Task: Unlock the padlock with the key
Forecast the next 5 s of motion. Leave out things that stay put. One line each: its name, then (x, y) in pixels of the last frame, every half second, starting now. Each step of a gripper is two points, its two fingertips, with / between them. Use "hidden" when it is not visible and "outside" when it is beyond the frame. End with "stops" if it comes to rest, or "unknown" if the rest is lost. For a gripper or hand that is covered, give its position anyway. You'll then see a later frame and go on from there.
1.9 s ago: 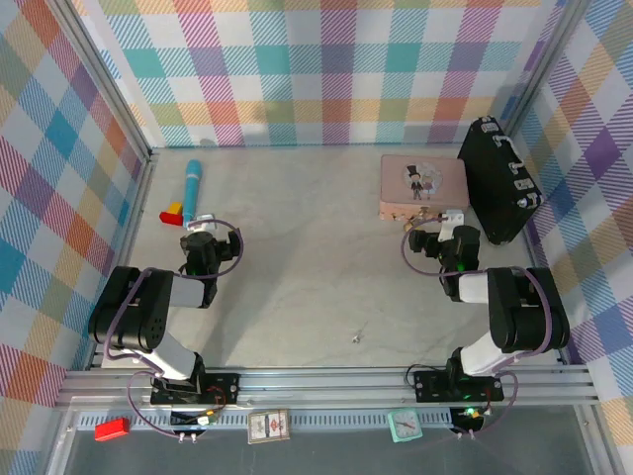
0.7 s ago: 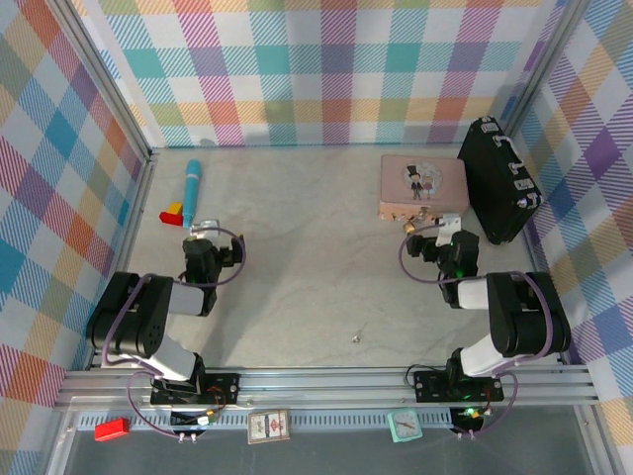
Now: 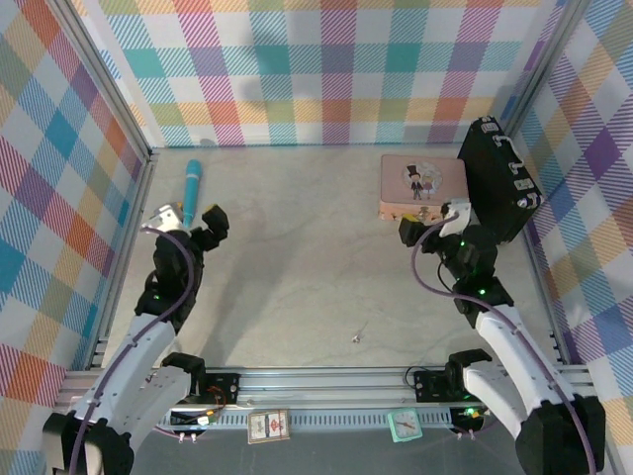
small silver key: (357, 336) (357, 336) (357, 336) (357, 336) hidden hidden hidden hidden hidden (331, 263) (325, 264)
robot's left gripper: (181, 224)/(213, 208) (226, 259)/(257, 248) (261, 274)/(294, 279) (252, 272)/(286, 279) (250, 271)/(284, 278) (249, 271)/(283, 277) (249, 270)/(283, 277) (250, 272)/(284, 278) (255, 274)/(288, 281) (270, 270)/(297, 283) (306, 265)/(319, 284)
robot's right gripper: (406, 215)/(440, 211) (409, 243)/(437, 255) (388, 294)/(407, 308) (371, 336)/(388, 346) (352, 335)/(361, 340) (354, 339)/(360, 343) (353, 339)/(359, 343) (355, 335)/(356, 335) (356, 319)/(356, 319) (341, 275)/(342, 276) (328, 264)/(328, 264)

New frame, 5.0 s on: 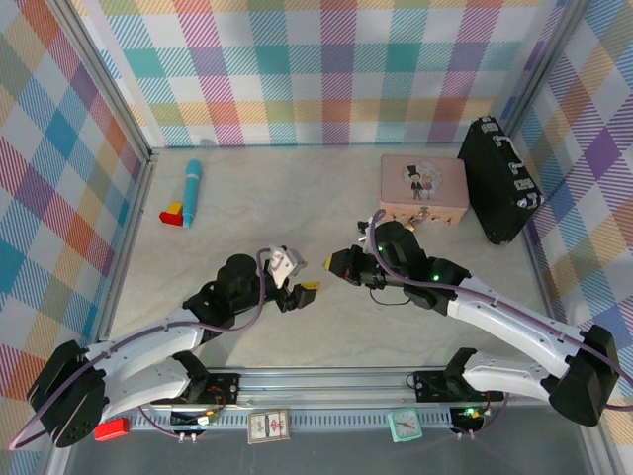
small silver key: (325, 264) (318, 271) (315, 271) (316, 271) (321, 273) (327, 266) (333, 258) (333, 281) (335, 290) (331, 293) (330, 293)
robot's left gripper: (307, 265)/(319, 284) (318, 275)/(322, 285) (320, 279)/(322, 283) (317, 278)/(317, 278) (320, 276)/(321, 276) (327, 271)/(327, 271) (323, 266)/(323, 266) (319, 288)/(319, 288) (318, 300)/(319, 300) stops
robot's right gripper: (328, 264)/(328, 264) (321, 271)/(322, 271) (317, 270)/(318, 270) (319, 269)/(319, 269) (321, 265)/(327, 268) (343, 265)/(359, 259) (354, 281)/(372, 263) (338, 302)/(346, 286) (330, 298)/(333, 288) (330, 297)/(330, 295) (332, 296)/(332, 296)

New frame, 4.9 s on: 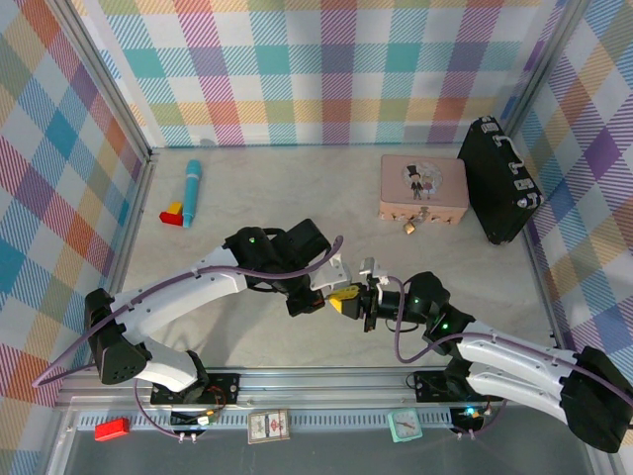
small silver key: (329, 295) (334, 283) (339, 271) (340, 271) (340, 271) (340, 271) (340, 271) (340, 272) (339, 264) (337, 278) (337, 290)
robot's left gripper: (319, 304)/(319, 305) (312, 273)/(321, 293) (330, 265)/(337, 283) (333, 263)/(337, 275) (335, 266)/(339, 278) (335, 269)/(338, 278) (336, 272)/(338, 279) (334, 274)/(335, 276) (334, 274)/(334, 274) (332, 280)/(332, 280) (331, 290)/(331, 290)
robot's right gripper: (331, 298)/(331, 297) (342, 283)/(342, 283) (345, 273)/(345, 273) (348, 272)/(348, 272) (347, 272)/(347, 272) (347, 272)/(347, 272) (347, 272)/(347, 272) (347, 272)/(347, 272) (346, 273)/(346, 272) (355, 277)/(360, 268) (340, 294)/(343, 285)

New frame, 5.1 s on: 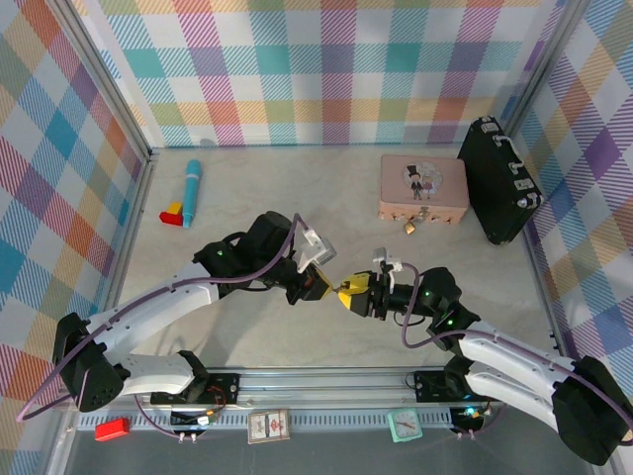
small silver key: (337, 290) (337, 291) (337, 292) (352, 278) (397, 270) (437, 274) (439, 276) (436, 277) stops
robot's left gripper: (331, 290)/(331, 290) (332, 292)/(332, 292) (333, 293)/(333, 293) (326, 279)/(331, 289) (332, 240)/(347, 246) (384, 231)/(399, 234) (398, 218)/(413, 221) (404, 217)/(416, 219) (411, 220)/(420, 221) (414, 223)/(416, 223) (400, 227)/(400, 227)
robot's right gripper: (340, 294)/(341, 285) (338, 296)/(338, 289) (337, 295)/(338, 293) (345, 289)/(345, 288) (402, 266)/(403, 266) (440, 276)/(440, 276) (442, 278)/(442, 278) (439, 279)/(440, 279) stops

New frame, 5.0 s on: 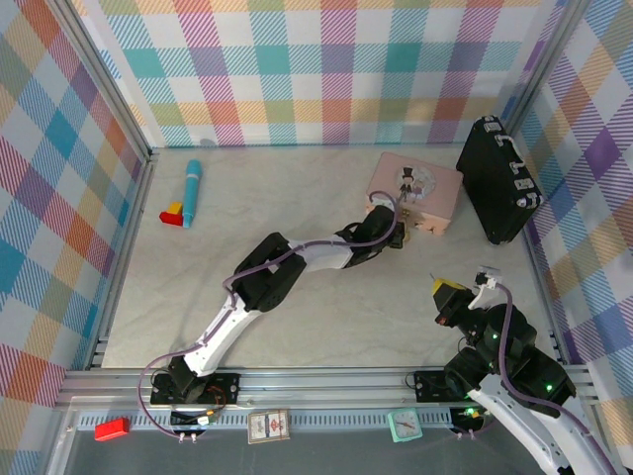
small silver key: (433, 278) (408, 284) (376, 288) (349, 301) (341, 301) (353, 285) (365, 284) (372, 296) (364, 297) (355, 297) (344, 297)
brass padlock: (405, 234) (369, 247) (331, 266) (318, 283) (319, 294) (330, 299) (342, 299) (347, 297) (348, 287) (341, 273) (339, 270)
pink tin box: (413, 192) (386, 208) (354, 228) (338, 240) (332, 246) (333, 247) (335, 247) (338, 245) (339, 237) (336, 224) (334, 224)
robot's left gripper: (400, 227)/(400, 227) (361, 236)/(361, 236) (324, 257)/(324, 257) (302, 276)/(302, 276) (314, 289)/(314, 289) (327, 294)/(327, 294) (340, 293)/(340, 293) (341, 290)/(341, 290) (344, 278)/(344, 278) (335, 263)/(335, 263) (332, 262)/(332, 262)
robot's right gripper: (437, 280)/(437, 280) (420, 284)/(420, 284) (380, 289)/(380, 289) (347, 300)/(348, 300) (339, 304)/(340, 304) (362, 280)/(362, 280) (369, 280)/(370, 280) (375, 297)/(375, 298) (368, 297)/(368, 297) (358, 297)/(358, 297) (346, 294)/(346, 295)

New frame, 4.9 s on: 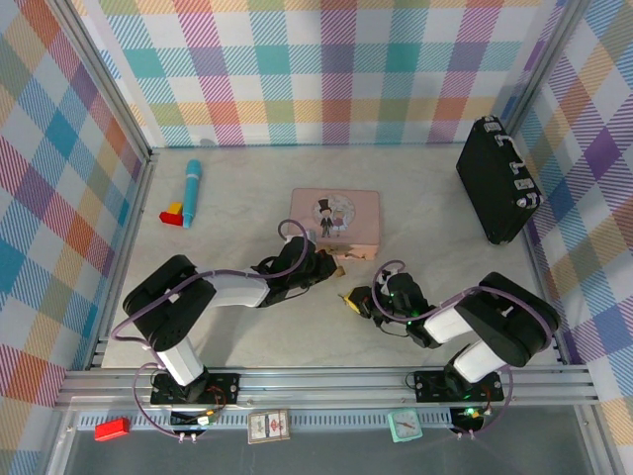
small silver key: (343, 298) (345, 292) (346, 290) (347, 288) (348, 285) (348, 283) (348, 282) (349, 280) (348, 278) (350, 280) (354, 283)
robot's right gripper: (347, 296)/(347, 296) (348, 291)/(348, 292) (350, 290)/(350, 291) (351, 288)/(351, 289) (352, 285)/(352, 285) (351, 282)/(351, 283) stops

